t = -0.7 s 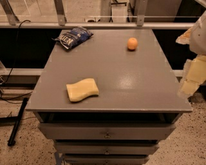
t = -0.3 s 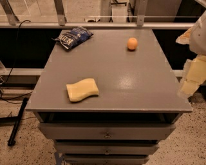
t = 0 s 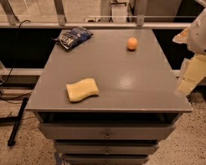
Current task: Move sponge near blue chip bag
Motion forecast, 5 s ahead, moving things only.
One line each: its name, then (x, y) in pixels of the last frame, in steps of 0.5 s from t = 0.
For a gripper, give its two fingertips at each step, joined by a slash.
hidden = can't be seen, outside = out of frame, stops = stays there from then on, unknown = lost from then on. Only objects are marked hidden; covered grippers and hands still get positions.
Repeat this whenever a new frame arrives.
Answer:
yellow sponge: (82, 90) (82, 90) (82, 90) (82, 90) (82, 90) (81, 90) (80, 91) (84, 83) (88, 75) (87, 69) (89, 58)
robot gripper: (179, 94)/(174, 40) (144, 100)/(141, 49) (122, 103)/(121, 56) (105, 103)/(107, 63) (89, 103)/(93, 70) (86, 99)/(89, 77) (83, 94)/(85, 83) (86, 87)/(88, 76) (91, 79)/(93, 69) (89, 73)/(91, 64) (91, 62)/(92, 54)

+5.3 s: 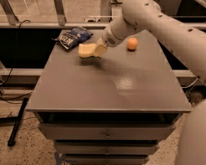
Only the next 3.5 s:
yellow sponge: (90, 51) (90, 48) (91, 44) (90, 42) (89, 42) (89, 42) stops
robot gripper: (92, 54)/(93, 47) (93, 51)/(94, 44) (93, 47)/(94, 41) (92, 45)/(94, 39) (90, 45)/(92, 39) (89, 46)/(92, 38) (87, 50)/(91, 38) (102, 49)/(107, 39)

